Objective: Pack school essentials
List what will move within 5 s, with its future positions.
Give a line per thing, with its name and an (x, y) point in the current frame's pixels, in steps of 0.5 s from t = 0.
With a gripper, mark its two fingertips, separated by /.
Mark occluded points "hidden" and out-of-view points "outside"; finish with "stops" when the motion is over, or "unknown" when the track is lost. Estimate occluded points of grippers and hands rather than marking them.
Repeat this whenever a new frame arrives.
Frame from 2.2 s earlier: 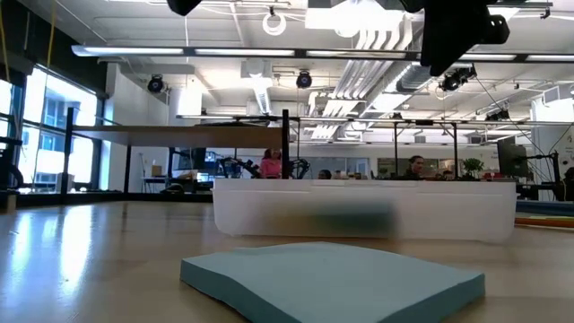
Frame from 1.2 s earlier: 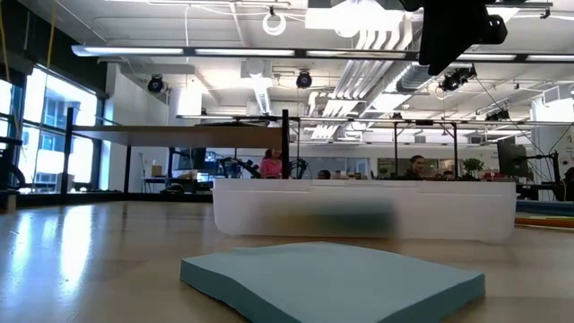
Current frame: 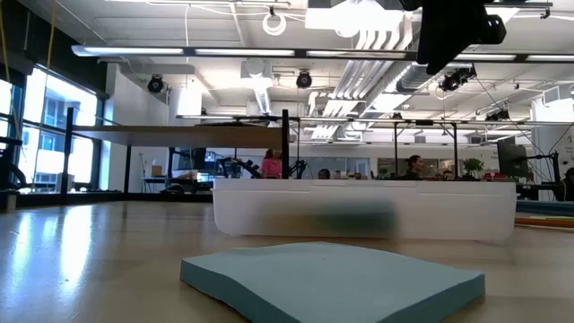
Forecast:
robot's left gripper: outside outside outside outside (239, 50)/outside (170, 90)/(138, 37) (171, 96)/(161, 47) (173, 95)/(162, 45) (177, 94)/(154, 47) (161, 96)/(128, 38) (81, 98)/outside
robot's right gripper: (423, 65)/(431, 74) (419, 63)/(428, 72) (419, 63)/(428, 72) (419, 63)/(427, 72) (419, 63)/(427, 72) (419, 63)/(427, 72) (418, 62)/(427, 72) (414, 52)/(425, 68) (409, 33)/(434, 74) (409, 32)/(433, 73) (383, 20)/(417, 66)

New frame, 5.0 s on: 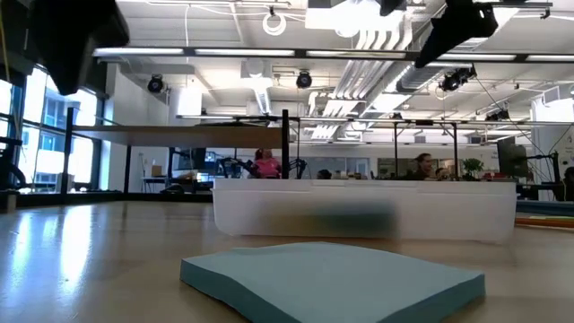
light blue sticky note pad: (330, 280) (330, 280) (330, 280) (330, 280) (330, 280) (330, 280) (330, 280) (330, 280) (331, 281) (344, 273) (357, 268)
robot's left gripper: (81, 98)/outside (8, 70)/outside outside (88, 106)/outside (120, 112)/(53, 66) (121, 111)/(61, 63) (121, 111)/(66, 61) (121, 111)/(68, 62) (123, 111)/(71, 62) (123, 111)/(69, 62) (123, 111)/(65, 63)
robot's right gripper: (383, 20)/(417, 66) outside/(342, 5) outside outside outside outside/(297, 12) (421, 126)/(274, 144) (405, 265)/(273, 219) outside/(276, 266) outside/(303, 292) outside/(315, 297)

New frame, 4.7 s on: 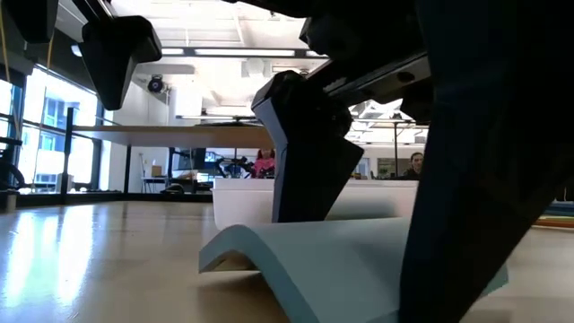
light blue sticky note pad: (352, 267) (361, 269) (413, 271) (433, 252) (409, 187) (381, 79) (371, 34) (369, 51) (421, 67) (417, 87) (416, 120)
robot's left gripper: (123, 111)/(67, 62) (119, 113)/(59, 68) (120, 113)/(58, 68) (119, 113)/(56, 69) (121, 113)/(53, 69) (128, 113)/(61, 75) (127, 113)/(61, 74) (128, 113)/(61, 73) (132, 111)/(68, 70) (139, 113)/(88, 71) (138, 113)/(90, 71)
robot's right gripper: outside/(315, 297) outside/(317, 286) outside/(366, 271) (403, 301)/(395, 258) (296, 168)/(370, 198) (324, 54)/(380, 83) (350, 44)/(380, 44) (355, 70)/(356, 55) (421, 90)/(409, 72) (410, 86)/(405, 104) (404, 117)/(399, 139)

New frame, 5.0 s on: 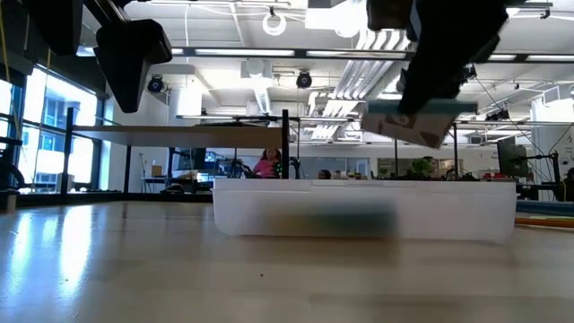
light blue sticky note pad: (416, 120) (420, 151) (425, 157) (425, 159) (421, 158) (420, 157) (420, 156) (416, 159) (447, 220) stops
robot's left gripper: (138, 113)/(90, 71) (137, 113)/(92, 70) (137, 113)/(93, 70) (144, 113)/(103, 75) (144, 113)/(103, 75) (144, 113)/(103, 75) (144, 113)/(103, 75) (144, 113)/(103, 75) (144, 113)/(103, 75) (145, 113)/(104, 75) (171, 101)/(136, 46)
robot's right gripper: (404, 117)/(399, 139) (409, 152)/(401, 168) (413, 162)/(403, 173) (416, 162)/(406, 174) (408, 161)/(400, 171) (411, 161)/(402, 172) (410, 157)/(401, 171) (408, 155)/(396, 169) (404, 155)/(395, 169) (385, 100)/(391, 134) (372, 39)/(396, 92)

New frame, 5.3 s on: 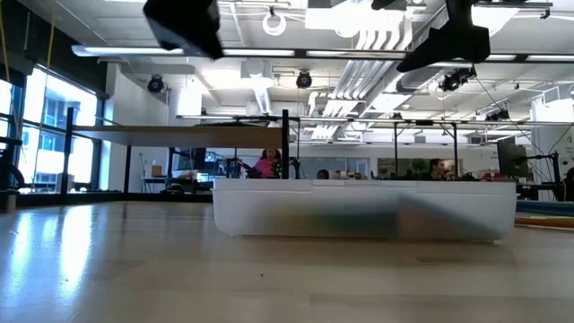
orange pencil: (561, 223) (561, 223) (561, 223) (561, 223) (561, 223) (561, 223) (561, 223) (561, 223) (558, 219) (524, 190) (436, 117)
robot's left gripper: (225, 59)/outside (254, 29)/outside (260, 33)/outside (260, 35)/outside (260, 36)/outside (263, 39)/outside (264, 39)/outside (262, 38)/outside stops
robot's right gripper: (376, 12)/(399, 70) (429, 40)/(453, 78) (511, 62)/(526, 93) outside outside outside outside outside outside outside (480, 115)/(480, 117)

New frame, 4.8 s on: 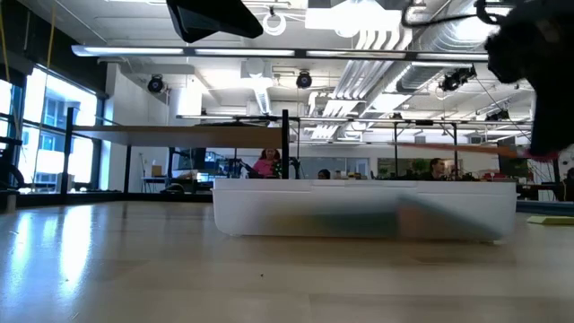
orange pencil: (476, 149) (377, 69) (351, 99) (350, 160) (346, 176) (348, 195) (348, 205) stops
robot's left gripper: (259, 40)/outside (250, 57)/outside (201, 100)/(213, 44) (177, 110)/(199, 63) (178, 110)/(200, 62) (179, 110)/(201, 63) (183, 109)/(200, 64) (175, 87)/(169, 44) (211, 58)/(200, 17) (243, 38)/outside (242, 43)/outside
robot's right gripper: (533, 156)/(534, 157) (427, 82)/(428, 83) (417, 114)/(417, 114) (436, 173)/(436, 173) (437, 188)/(436, 189) (443, 190)/(438, 190) (436, 166)/(429, 170) (398, 102)/(403, 111) (390, 62)/(402, 72) (395, 70)/(410, 80) (389, 106)/(402, 115)

